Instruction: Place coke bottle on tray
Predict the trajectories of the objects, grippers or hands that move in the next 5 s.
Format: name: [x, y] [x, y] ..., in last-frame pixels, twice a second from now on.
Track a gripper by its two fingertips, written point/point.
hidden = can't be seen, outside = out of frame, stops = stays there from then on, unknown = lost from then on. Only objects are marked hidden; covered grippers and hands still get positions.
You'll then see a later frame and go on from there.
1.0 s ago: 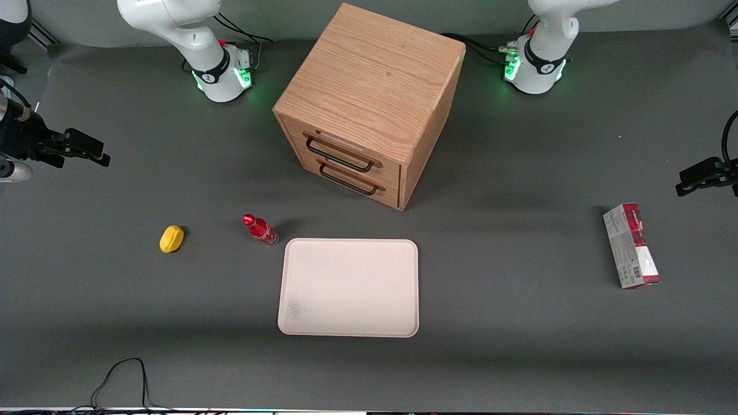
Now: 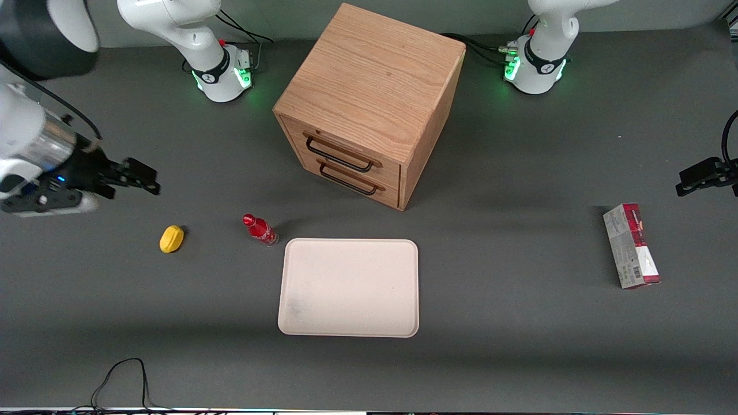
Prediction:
red coke bottle: [259, 228] [259, 228] [259, 228] [259, 228] [259, 228] [255, 229] [243, 229] [223, 233] [228, 259] [257, 289] [281, 304]
gripper: [116, 195]/[157, 191] [199, 245]/[238, 242] [229, 245]/[264, 241] [232, 231]/[265, 227] [234, 226]/[266, 222] [246, 225]/[258, 223] [238, 226]/[251, 224] [195, 215]/[210, 214] [205, 251]/[220, 250] [240, 290]/[255, 288] [268, 303]/[281, 301]

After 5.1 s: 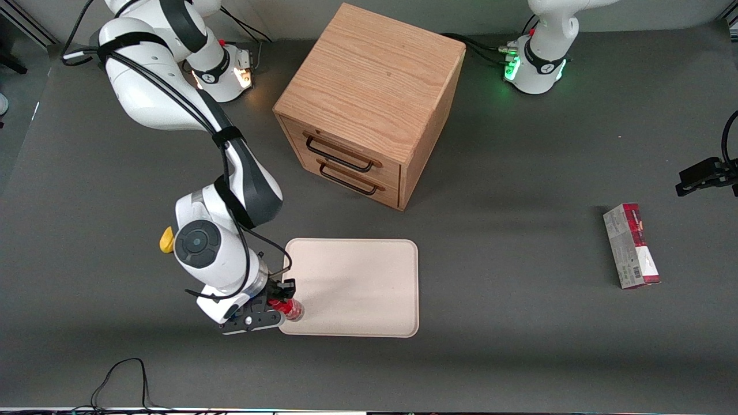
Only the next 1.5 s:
gripper: [271, 302]/[284, 300] [272, 301]/[289, 298] [260, 307]/[296, 301] [199, 283]/[241, 278]

